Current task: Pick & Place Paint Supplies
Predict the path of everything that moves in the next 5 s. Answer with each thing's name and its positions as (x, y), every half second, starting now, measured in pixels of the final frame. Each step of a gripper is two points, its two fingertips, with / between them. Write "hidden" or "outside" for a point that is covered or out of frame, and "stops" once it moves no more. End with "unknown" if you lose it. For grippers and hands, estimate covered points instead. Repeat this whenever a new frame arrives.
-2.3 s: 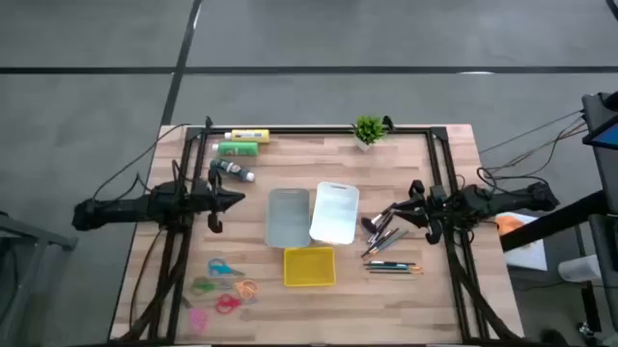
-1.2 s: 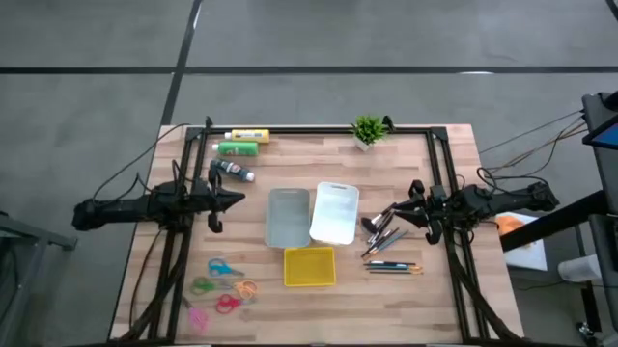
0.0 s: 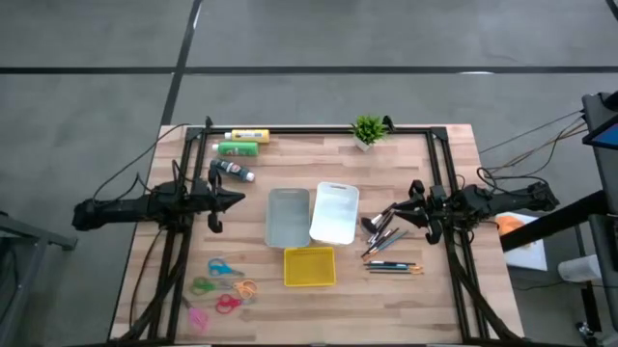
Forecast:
robot's left gripper: (245, 196)/(245, 196) (245, 196)/(245, 196) (245, 195)/(245, 195) (234, 183)/(234, 183) (236, 179)/(238, 181) (242, 170)/(247, 185) (246, 169)/(250, 186) (251, 169)/(253, 186) (253, 166)/(252, 182) (251, 171)/(249, 186) (248, 176)/(248, 183)

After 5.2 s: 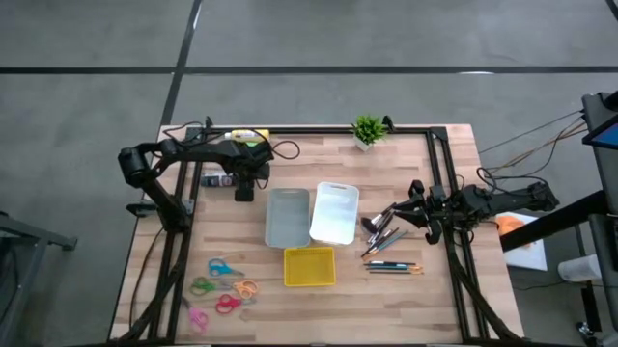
black paint bottle: (223, 180) (224, 179) (225, 177) (224, 177) (222, 176) (226, 176) (236, 170) (256, 187) (272, 207) (279, 214) (287, 222)
robot's left gripper: (248, 176)/(248, 182) (249, 163)/(250, 174) (235, 158)/(239, 174) (231, 167)/(234, 183) (231, 170)/(234, 181) (233, 169)/(236, 178) (237, 156)/(246, 159) (258, 177)/(268, 177) (270, 193)/(281, 192) (278, 205)/(289, 203) (282, 210)/(293, 210)

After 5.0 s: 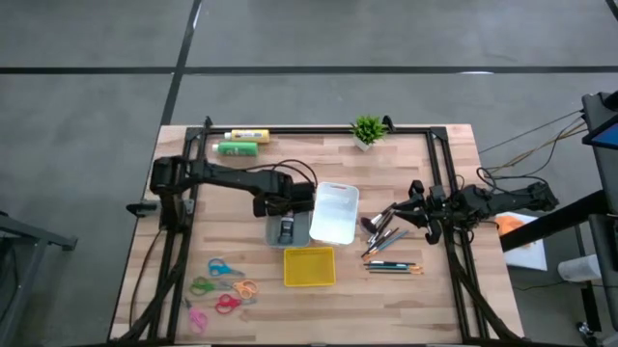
robot's left gripper: (282, 210)/(293, 210) (281, 211)/(292, 211) (277, 210)/(294, 210) (277, 211)/(295, 210) (278, 203)/(296, 201) (264, 172)/(282, 173) (232, 177)/(245, 163) (225, 167)/(235, 152) (232, 156)/(239, 139) (233, 156)/(238, 138) (240, 163)/(240, 146)

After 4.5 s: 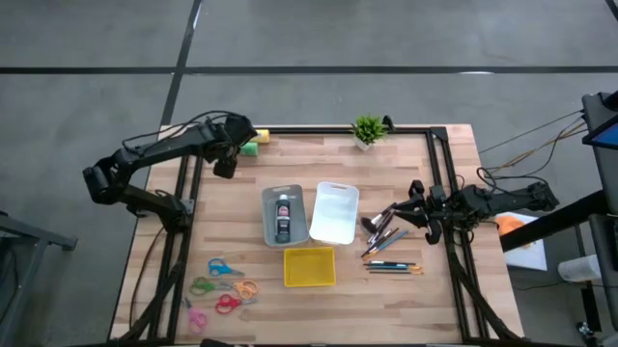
green paint bottle: (236, 148) (236, 148) (236, 149) (236, 151) (236, 153) (236, 154) (236, 154) (237, 154) (241, 157) (245, 161) (248, 164)
yellow paint bottle: (248, 136) (248, 136) (248, 136) (248, 136) (248, 136) (248, 136) (248, 136) (249, 136) (256, 137) (263, 138) (265, 139)
robot's left gripper: (233, 156)/(238, 138) (240, 163)/(240, 146) (239, 160)/(238, 143) (244, 161)/(244, 144) (246, 168)/(246, 152) (247, 166)/(248, 155) (247, 166)/(248, 155) (247, 167)/(249, 156) (248, 172)/(255, 163) (248, 179)/(257, 172) (249, 180)/(258, 174)

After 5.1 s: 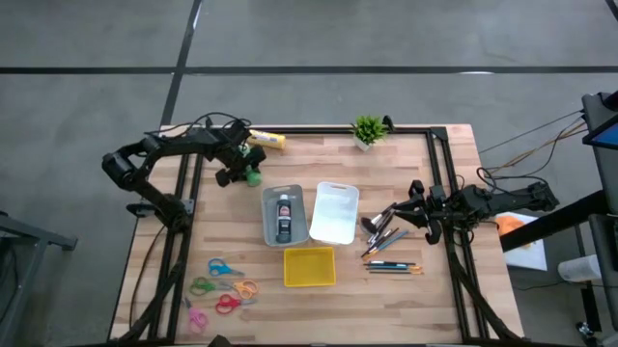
green paint bottle: (248, 165) (251, 159) (259, 159) (266, 172) (274, 187) (282, 200) (291, 213) stops
robot's left gripper: (249, 180)/(259, 174) (251, 175)/(260, 169) (258, 172)/(268, 167) (266, 191)/(276, 185) (280, 205)/(291, 200) (287, 223)/(300, 219) (287, 227)/(300, 224) (285, 226)/(301, 222) (285, 226)/(303, 220) (276, 198)/(294, 189) (257, 155)/(275, 152)

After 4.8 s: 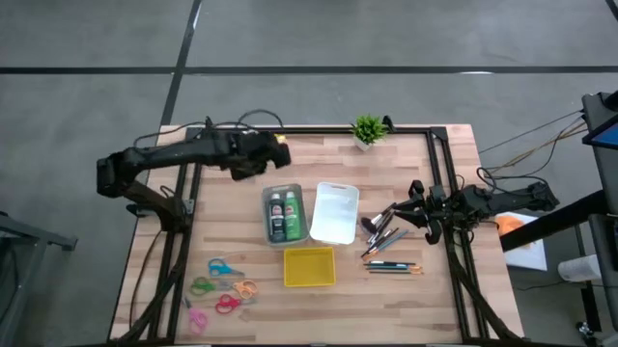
yellow paint bottle: (265, 139) (265, 139) (265, 139) (265, 139) (265, 139) (265, 139) (262, 141) (261, 143) (259, 148) (260, 159) (261, 163)
robot's left gripper: (263, 166)/(281, 161) (259, 132)/(275, 137) (251, 142)/(265, 130) (252, 146)/(257, 129) (263, 148)/(268, 131) (264, 148)/(269, 132) (259, 151)/(263, 135) (256, 153)/(262, 137) (254, 158)/(262, 143) (253, 170)/(264, 157) (254, 171)/(265, 159)

